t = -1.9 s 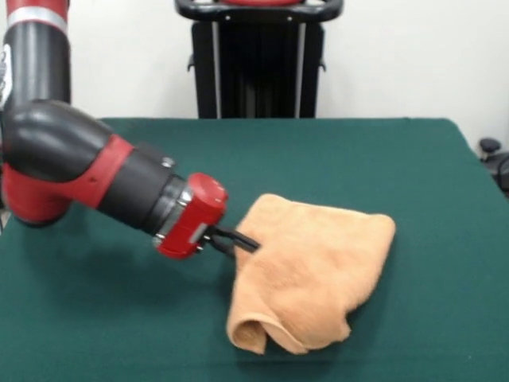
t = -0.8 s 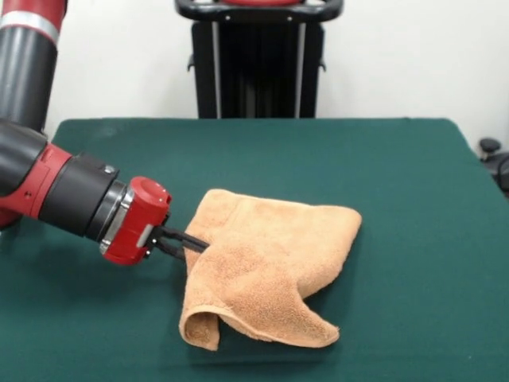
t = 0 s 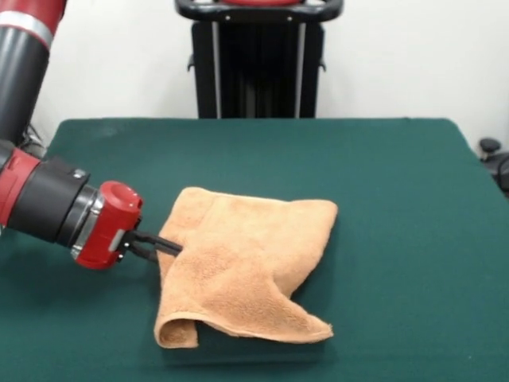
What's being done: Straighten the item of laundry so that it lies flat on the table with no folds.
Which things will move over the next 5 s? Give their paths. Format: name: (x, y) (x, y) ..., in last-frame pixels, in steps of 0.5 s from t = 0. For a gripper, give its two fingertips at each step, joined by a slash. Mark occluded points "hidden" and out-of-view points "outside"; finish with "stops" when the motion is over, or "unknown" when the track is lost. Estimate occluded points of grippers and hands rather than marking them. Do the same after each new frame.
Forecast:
orange towel: (237, 264) (199, 263) (157, 263) (150, 265) (149, 265) (147, 266) (110, 276) (90, 276) (84, 281) (81, 284) (81, 284)
gripper: (181, 257)/(181, 258) (129, 254)/(129, 254) (78, 244)/(78, 244) (71, 250)/(71, 250) (72, 250)/(72, 250) (68, 253)/(68, 254) (10, 258)/(9, 258) (14, 198)/outside (56, 196)/(15, 205) (67, 198)/(28, 205) (73, 208)/(69, 208)

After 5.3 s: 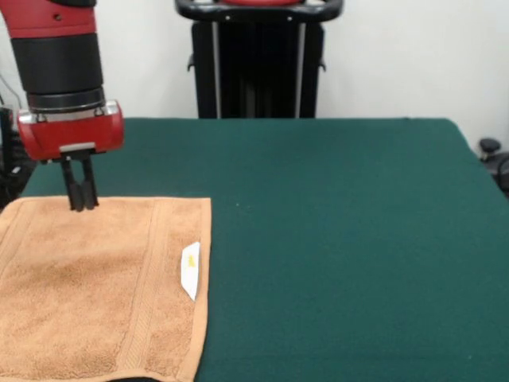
orange towel: (81, 284) (81, 284) (81, 284) (81, 284) (80, 285) (79, 286) (79, 286) (81, 286) (111, 285) (150, 283) (167, 283)
gripper: (89, 208)/(89, 208) (109, 200)/(109, 200) (162, 207)/(162, 207) (195, 232)/(195, 232) (170, 245)/(170, 245) (161, 253)/(161, 253) (162, 254)/(162, 254) (171, 253)/(171, 253) (207, 257)/(207, 257) (251, 263)/(251, 263) (266, 265)/(266, 265)

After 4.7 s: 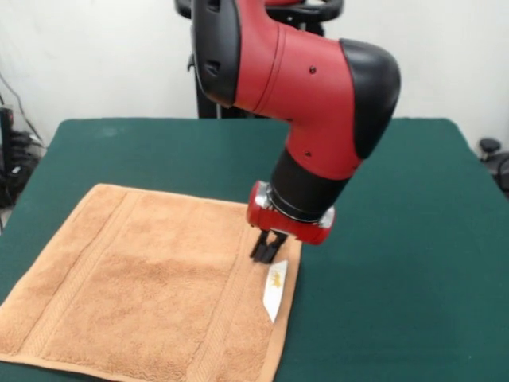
gripper: (263, 264)/(263, 264) (267, 264)/(267, 264) (268, 241)/(268, 241) (273, 237)/(273, 237) (272, 240)/(272, 240) (270, 241)/(270, 241) (270, 238)/(270, 238) (270, 237)/(270, 237) (270, 234)/(270, 234) (268, 228)/(268, 228) (288, 200)/(288, 200)

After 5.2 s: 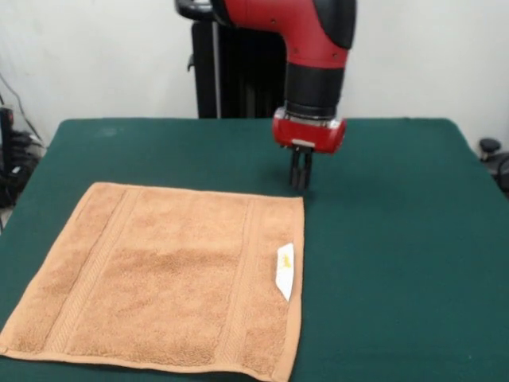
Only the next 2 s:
gripper: (299, 189)/(299, 189) (315, 139)/(315, 139) (308, 121)/(308, 121) (303, 124)/(303, 124) (302, 120)/(302, 120)

